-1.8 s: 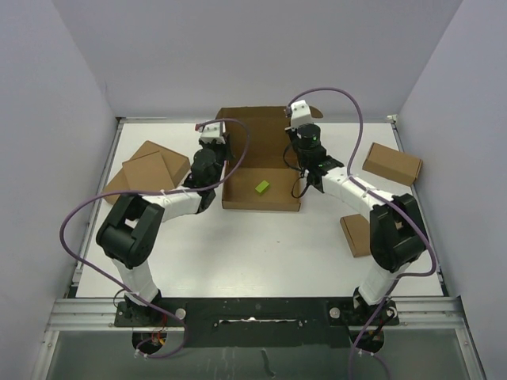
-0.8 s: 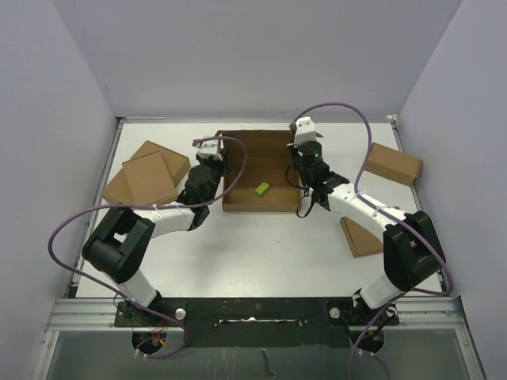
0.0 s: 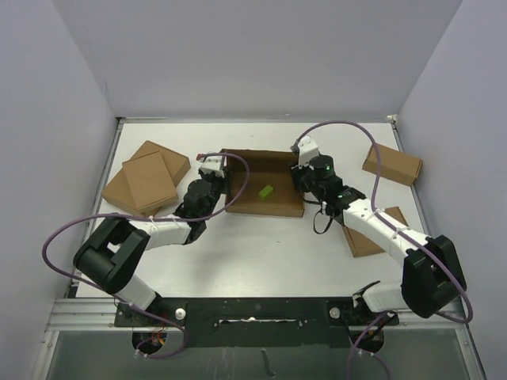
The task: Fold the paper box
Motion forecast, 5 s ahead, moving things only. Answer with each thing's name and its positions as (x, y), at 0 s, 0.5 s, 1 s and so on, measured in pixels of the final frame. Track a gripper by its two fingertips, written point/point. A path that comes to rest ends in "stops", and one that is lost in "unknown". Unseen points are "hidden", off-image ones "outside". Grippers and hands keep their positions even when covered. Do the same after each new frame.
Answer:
large brown cardboard box: (265, 182) (270, 188) (270, 189) (270, 189) (270, 189) (270, 190) (271, 191) (272, 194) stops
robot's left gripper: (229, 167)/(230, 167) (232, 172)/(234, 172) (218, 181)/(232, 185) (198, 193)/(220, 201) (216, 132)/(227, 135) (241, 141)/(243, 141) (237, 192)/(239, 192) (238, 204)/(241, 205) (238, 205)/(241, 205) (242, 202)/(245, 202) (228, 200)/(238, 200)
robot's right gripper: (294, 176)/(306, 170) (300, 189)/(320, 178) (305, 197)/(328, 179) (325, 233)/(335, 204) (314, 167)/(318, 157) (301, 159)/(303, 157) (293, 191)/(294, 189) (297, 209)/(298, 207) (296, 209)/(297, 207) (299, 205)/(301, 203) (310, 201)/(319, 196)

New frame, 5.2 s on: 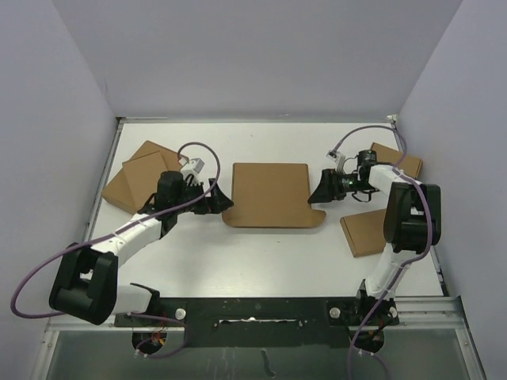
large brown cardboard box: (272, 196) (273, 196) (274, 199) (275, 200) (276, 200) (276, 199) (275, 198) (270, 194) (264, 187) (260, 183) (258, 181)
robot's left gripper: (214, 202)/(233, 202) (215, 205)/(232, 200) (222, 207)/(236, 196) (230, 209)/(244, 198) (230, 214)/(243, 201) (238, 212)/(247, 199) (239, 210)/(245, 200) (234, 202)/(239, 192) (233, 196)/(238, 180) stops
robot's right gripper: (308, 201)/(317, 200) (310, 201)/(312, 202) (312, 200)/(313, 202) (315, 200)/(316, 201) (315, 200)/(316, 202) (316, 200)/(316, 202) (316, 199)/(319, 202) (325, 184)/(334, 175) (288, 213)/(289, 182) (278, 212)/(278, 181) (269, 202)/(269, 177)

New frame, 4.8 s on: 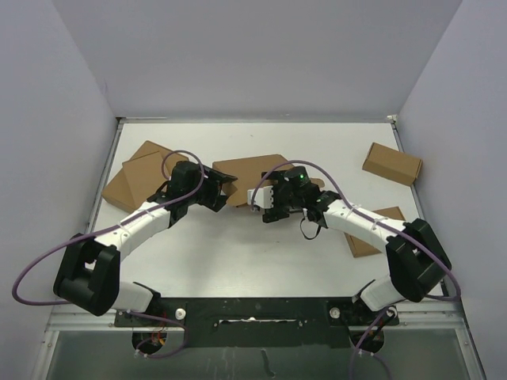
large brown cardboard box: (258, 181) (257, 181) (255, 164) (258, 175) (261, 185) (264, 195) (267, 202) (267, 203) (258, 203) (252, 203) (252, 203)
robot's left gripper: (231, 196)/(235, 179) (231, 197)/(235, 176) (215, 183)/(223, 159) (191, 191)/(211, 187) (195, 200)/(215, 197) (200, 211)/(219, 204) (201, 204)/(220, 198) (211, 208)/(226, 202) (214, 215)/(232, 211) (204, 201)/(221, 199) (204, 205)/(222, 202)
robot's right gripper: (270, 205)/(270, 177) (269, 195)/(269, 178) (276, 183)/(281, 166) (285, 164)/(291, 153) (277, 182)/(280, 184) (272, 186)/(277, 195) (289, 199)/(304, 200) (301, 196)/(302, 195) (277, 209)/(278, 208) (292, 243)/(287, 218) (289, 254)/(281, 234)

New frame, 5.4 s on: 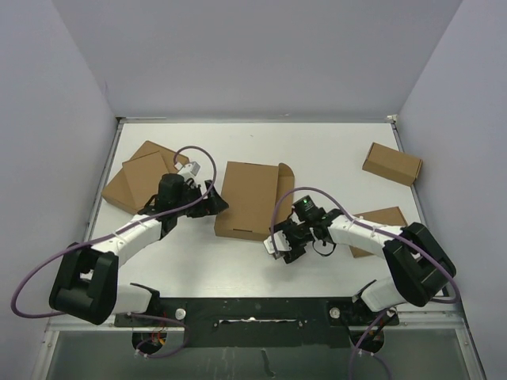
robot's right gripper: (283, 252)/(274, 236) (281, 250)/(277, 241) (280, 238)/(279, 235) (280, 236)/(279, 234) (279, 236)/(279, 234) (279, 236)/(279, 234) (280, 236)/(280, 234) (277, 237)/(277, 235) (276, 236)/(276, 234) (273, 235)/(273, 233) (271, 236)/(272, 225)

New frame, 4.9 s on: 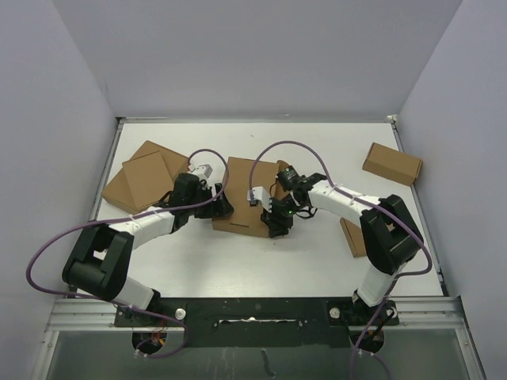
robot's left gripper: (216, 211)/(232, 209) (204, 199)/(220, 197) (208, 231)/(218, 228) (214, 233)/(224, 229) (210, 207)/(221, 203) (226, 170)/(236, 167) (214, 177)/(228, 182) (255, 245)/(259, 265) (269, 243)/(273, 256) (271, 245)/(274, 251) (272, 244)/(273, 245)
robot's right gripper: (271, 236)/(271, 228) (292, 200)/(296, 190) (279, 149)/(280, 148) (270, 165)/(271, 163) (297, 188)/(298, 187) (293, 224)/(294, 221) (297, 225)/(295, 201) (292, 232)/(285, 206) (288, 234)/(281, 211) stops

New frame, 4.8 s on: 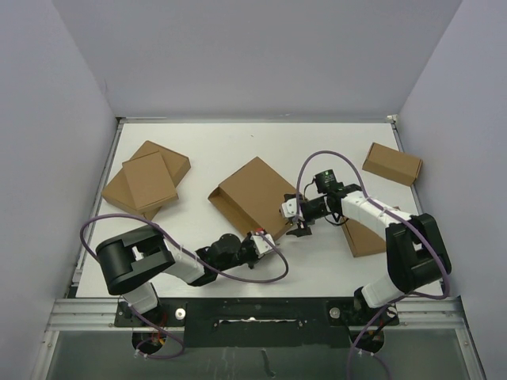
robot's left gripper: (272, 246)/(273, 248) (271, 243)/(272, 244) (266, 242)/(267, 243) (262, 242)/(263, 243) (261, 242)/(261, 243) (259, 241)/(260, 242) (257, 241)/(258, 242) (255, 241)/(256, 242) (255, 241)/(255, 242) (256, 238)/(257, 239) (259, 236)/(260, 237)
robot's right gripper: (286, 233)/(279, 212) (286, 232)/(281, 212) (284, 228)/(280, 213) (282, 226)/(279, 213) (282, 226)/(278, 213) stops

